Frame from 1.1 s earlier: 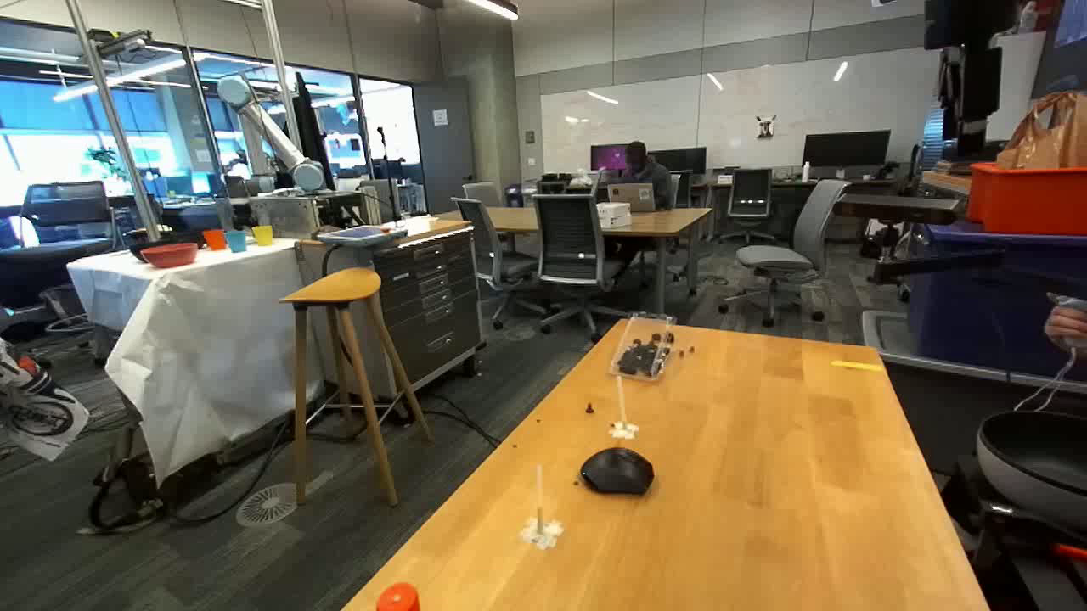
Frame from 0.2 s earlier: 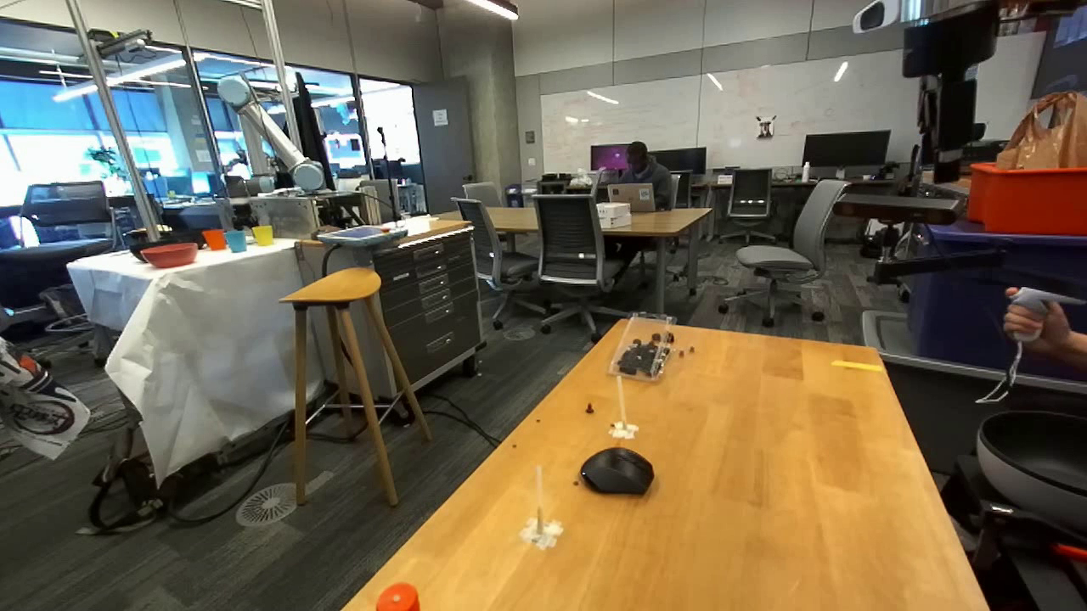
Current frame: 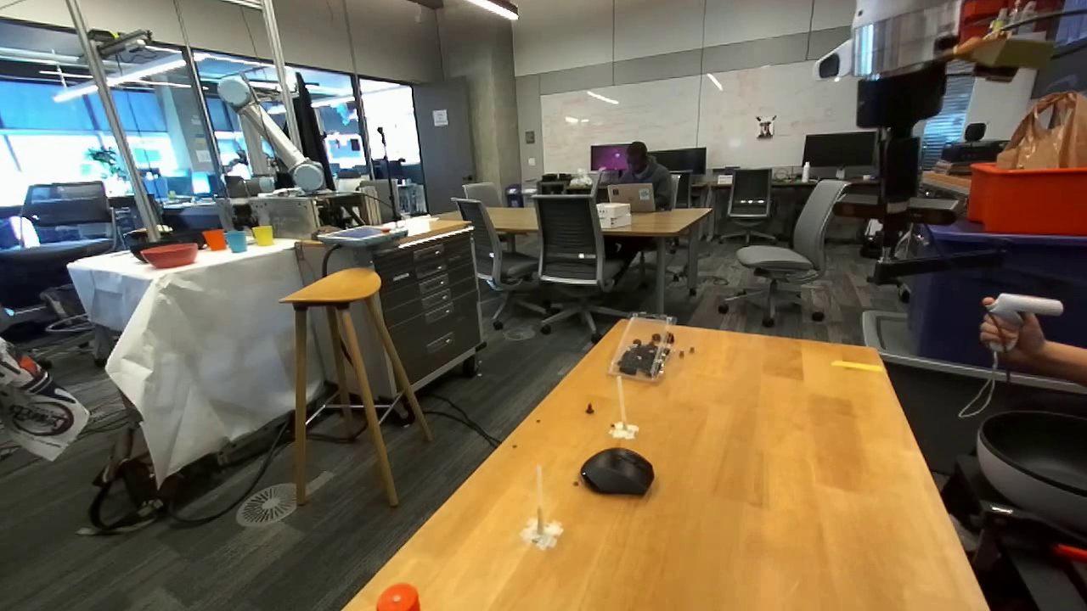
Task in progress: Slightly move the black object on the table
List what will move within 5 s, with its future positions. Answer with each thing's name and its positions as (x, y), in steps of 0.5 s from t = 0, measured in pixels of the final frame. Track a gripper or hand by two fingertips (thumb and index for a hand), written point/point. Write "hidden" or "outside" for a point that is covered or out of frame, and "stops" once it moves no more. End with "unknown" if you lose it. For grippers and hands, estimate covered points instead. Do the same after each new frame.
human hand: (1022, 312)/(987, 302) (992, 337)/(957, 323) (977, 369)/(943, 350) (964, 395)/(932, 373) (954, 411)/(923, 387) (964, 401)/(933, 379) (996, 368)/(960, 350) (1027, 335)/(986, 322) (1046, 301)/(1000, 297) (1056, 277)/(1018, 272) (1055, 265)/(1018, 255)
gripper: (891, 207)/(897, 228) (794, 292)/(792, 324) (722, 355)/(718, 374) (682, 405)/(682, 405) (662, 440)/(661, 441) (643, 456)/(643, 457) (637, 457)/(636, 458) (632, 447)/(631, 448) (647, 398)/(647, 399) (711, 344)/(711, 346) (743, 293)/(743, 302)

